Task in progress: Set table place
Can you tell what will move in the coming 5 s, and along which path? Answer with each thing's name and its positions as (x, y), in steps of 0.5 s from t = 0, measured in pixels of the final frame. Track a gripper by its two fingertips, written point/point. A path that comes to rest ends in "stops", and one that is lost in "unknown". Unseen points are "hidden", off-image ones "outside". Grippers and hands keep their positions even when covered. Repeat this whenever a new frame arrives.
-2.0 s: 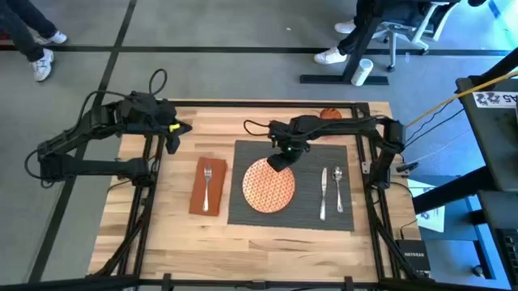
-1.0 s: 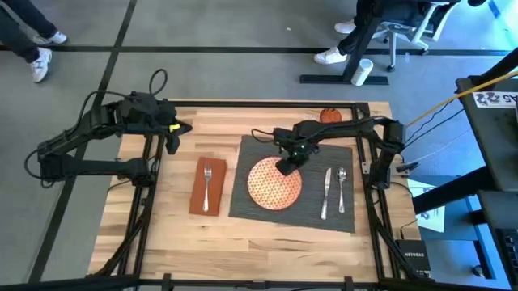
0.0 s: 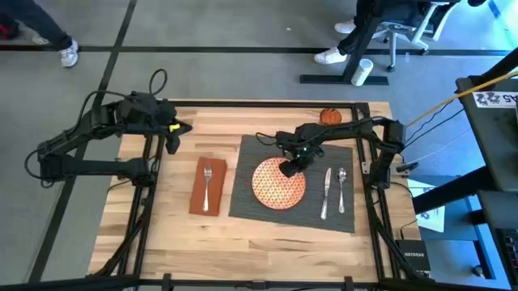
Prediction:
right gripper: (294, 169)/(291, 166) (286, 164)/(283, 161) (278, 160)/(275, 156) (270, 157)/(268, 153) (267, 160)/(264, 157) (263, 163)/(260, 160) (259, 168)/(257, 165) (254, 166)/(252, 163) (251, 162)/(248, 159) (250, 165)/(248, 162) (252, 157)/(249, 154)

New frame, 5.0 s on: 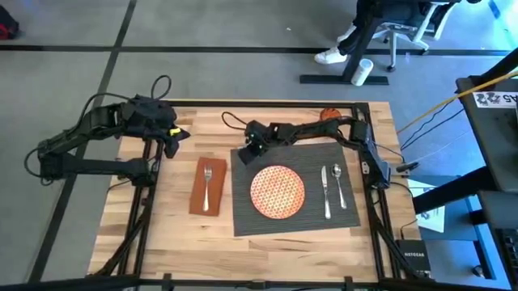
left gripper: (190, 135)/(190, 133) (190, 135)/(190, 133) (190, 135)/(190, 133) (190, 135)/(190, 133) (189, 137)/(189, 135) (189, 137)/(189, 136) (188, 137)/(188, 136) (188, 137)/(188, 136) (187, 138)/(187, 136) (190, 136)/(190, 134) (198, 143)/(198, 141)
right gripper: (252, 157)/(249, 154) (248, 160)/(246, 157) (250, 155)/(248, 152) (252, 150)/(250, 147) (249, 166)/(247, 162) (246, 174)/(244, 171) (244, 176)/(242, 172) (241, 176)/(240, 173) (240, 173)/(238, 170) (238, 157)/(236, 153) (248, 119)/(248, 117)

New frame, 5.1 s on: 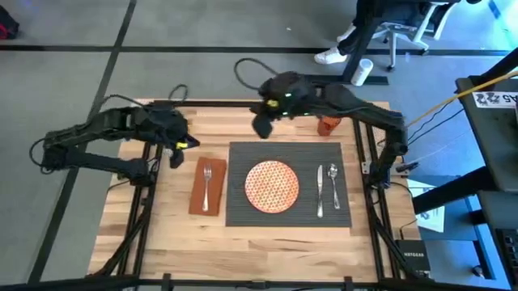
left gripper: (199, 145)/(199, 143) (217, 169)/(217, 166) (227, 186)/(228, 181) (227, 193)/(229, 185) (227, 200)/(230, 190) (227, 203)/(231, 192) (228, 200)/(231, 192) (229, 198)/(231, 192) (229, 196)/(230, 192) (226, 196)/(228, 192) (223, 196)/(225, 192)
right gripper: (251, 111)/(251, 108) (275, 122)/(275, 120) (292, 130)/(292, 128) (300, 130)/(300, 129) (308, 131)/(308, 130) (313, 132)/(313, 130) stops

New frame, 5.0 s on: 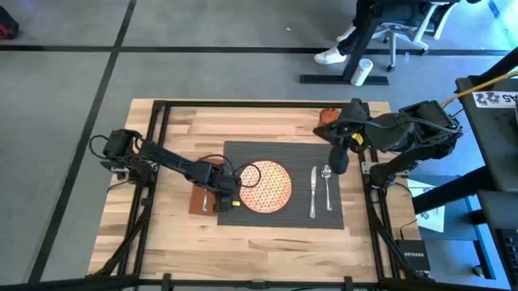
left gripper: (223, 196)/(225, 192) (223, 195)/(224, 190) (227, 183)/(227, 179) (228, 173)/(229, 171) (228, 170)/(228, 169) (226, 173)/(226, 172) (225, 178)/(225, 176) stops
right gripper: (313, 132)/(313, 130) (313, 132)/(313, 130) (318, 122)/(318, 119) (322, 128)/(314, 121) (328, 131)/(313, 122) (331, 131)/(315, 121) (332, 130)/(316, 121) (331, 132)/(316, 123) (329, 135)/(315, 127) stops

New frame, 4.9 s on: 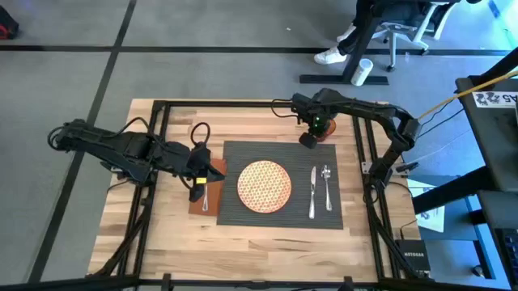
left gripper: (224, 179)/(224, 177) (224, 179)/(224, 177) (224, 179)/(224, 177) (224, 179)/(224, 177) (224, 179)/(224, 177) (224, 179)/(224, 177) (224, 179)/(224, 178) (223, 179)/(223, 178) (223, 179)/(223, 177) (217, 174)/(217, 172) (206, 162)/(206, 160)
right gripper: (325, 136)/(312, 128) (329, 136)/(316, 128) (330, 136)/(316, 128) (329, 137)/(315, 129) (328, 137)/(314, 129) (328, 137)/(314, 129) (329, 138)/(313, 129) (328, 136)/(312, 126) (319, 128)/(304, 120) (294, 146)/(285, 139) (272, 174)/(266, 167)

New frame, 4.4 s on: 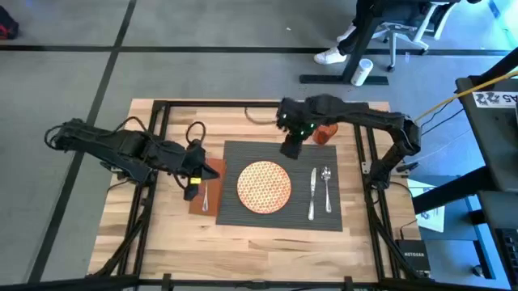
left gripper: (219, 176)/(219, 175) (208, 164)/(208, 162) (197, 152)/(197, 150) (194, 150)/(194, 148) (196, 154)/(196, 151) (198, 158)/(198, 155) (210, 156)/(210, 153) (221, 156)/(222, 152) (228, 154)/(229, 151) (232, 157)/(234, 154) (231, 158)/(233, 155)
right gripper: (299, 140)/(289, 133) (276, 168)/(270, 161) (253, 197)/(251, 189) (239, 207)/(239, 199) (230, 205)/(231, 198) (222, 202)/(223, 197) (240, 197)/(240, 193) (254, 190)/(254, 188) (253, 187)/(253, 185) stops

